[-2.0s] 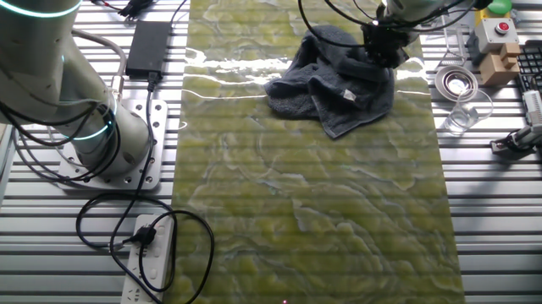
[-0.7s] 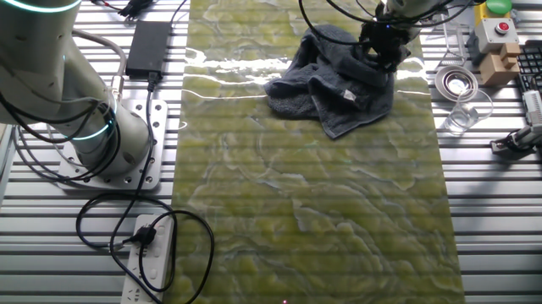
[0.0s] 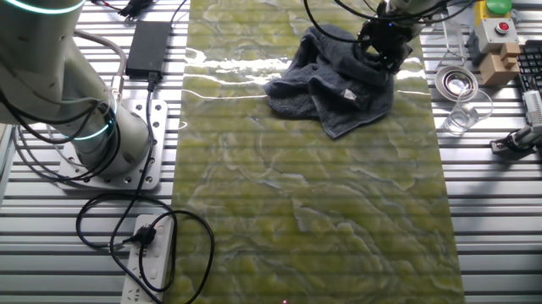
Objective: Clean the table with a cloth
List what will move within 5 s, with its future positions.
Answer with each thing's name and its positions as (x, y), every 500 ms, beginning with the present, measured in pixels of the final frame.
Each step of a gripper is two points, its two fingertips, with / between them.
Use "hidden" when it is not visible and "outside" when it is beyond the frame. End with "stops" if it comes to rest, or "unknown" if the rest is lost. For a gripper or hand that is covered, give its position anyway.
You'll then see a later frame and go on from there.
black robot gripper: (358, 48)/(389, 72) (362, 47)/(391, 72) (365, 45)/(392, 68) (369, 43)/(393, 65) (363, 45)/(387, 66) (352, 48)/(377, 68) (350, 48)/(375, 68) (350, 48)/(375, 68) (345, 50)/(370, 70) (336, 56)/(360, 76) (332, 60)/(357, 79)

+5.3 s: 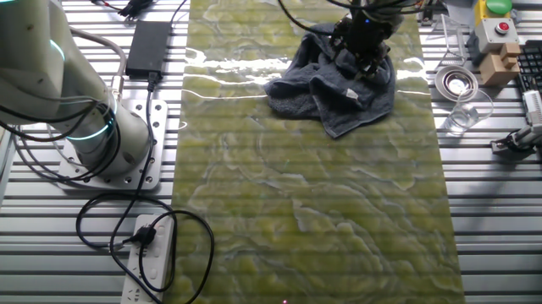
dark gray cloth: (334, 81) (334, 81) (334, 81) (334, 81) (334, 81) (334, 81) (334, 81) (332, 75) (331, 68) (334, 61) (339, 56)
black robot gripper: (332, 60)/(357, 79) (331, 60)/(356, 79) (325, 57)/(352, 79) (324, 60)/(351, 81) (323, 65)/(349, 85) (328, 70)/(347, 85) (335, 74)/(345, 83) (336, 69)/(347, 76) (338, 61)/(349, 69) (342, 55)/(353, 62) (349, 51)/(360, 58)

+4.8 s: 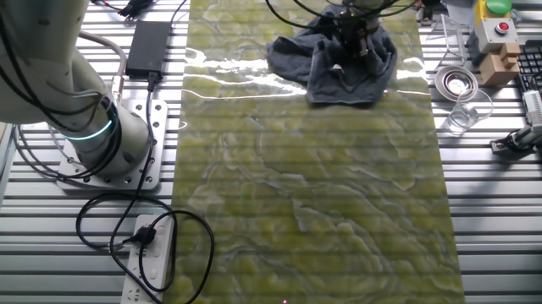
dark gray cloth: (336, 57) (344, 56) (352, 55) (360, 68) (363, 79) (349, 86) (335, 93) (327, 92) (318, 86) stops
black robot gripper: (345, 51)/(356, 58) (356, 51)/(367, 58) (367, 52)/(378, 59) (371, 68)/(382, 75) (372, 82)/(383, 89) (354, 88)/(365, 95) (336, 93)/(347, 100) (328, 91)/(339, 98) (320, 86)/(331, 93) stops

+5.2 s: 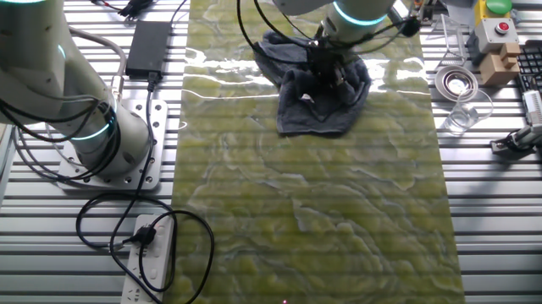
dark gray cloth: (315, 84) (298, 70) (287, 57) (289, 50) (297, 45) (311, 44) (328, 43) (337, 50) (346, 56) (329, 64) (312, 71)
black robot gripper: (320, 84)/(331, 90) (304, 66)/(315, 71) (293, 53)/(304, 58) (299, 46)/(310, 50) (308, 42)/(319, 47) (326, 43)/(337, 48) (346, 46)/(357, 52) (357, 54)/(368, 60) (368, 63)/(379, 69) (347, 70)/(358, 76) (326, 77)/(337, 83)

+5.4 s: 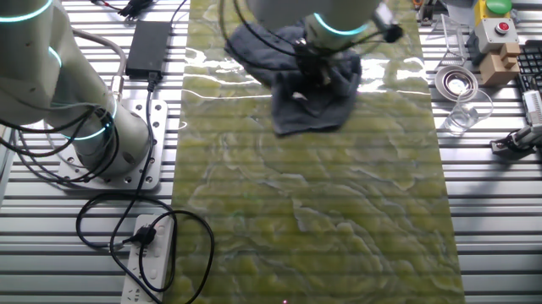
dark gray cloth: (299, 78) (290, 59) (296, 46) (313, 47) (320, 56) (327, 64) (334, 73) (332, 71) stops
black robot gripper: (309, 83)/(320, 89) (296, 65)/(307, 70) (302, 50)/(313, 55) (329, 50)/(340, 55) (340, 60)/(351, 66) (351, 70)/(362, 76) (362, 79)/(373, 87) (361, 76)/(372, 84) stops

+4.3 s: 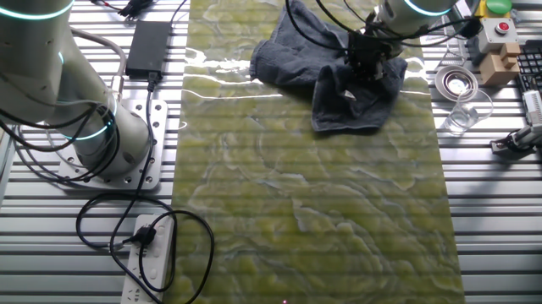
dark gray cloth: (330, 69) (330, 69) (330, 69) (330, 69) (330, 69) (334, 92) (340, 118) (340, 125) (346, 111) (348, 104) (348, 103)
black robot gripper: (360, 77)/(371, 84) (359, 76)/(370, 84) (360, 76)/(371, 84) (360, 76)/(371, 84) (360, 76)/(371, 84) (371, 102)/(382, 111) (388, 129)/(398, 137) (389, 134)/(399, 143) (383, 103)/(394, 112) (377, 89)/(388, 97) (375, 87)/(386, 95)

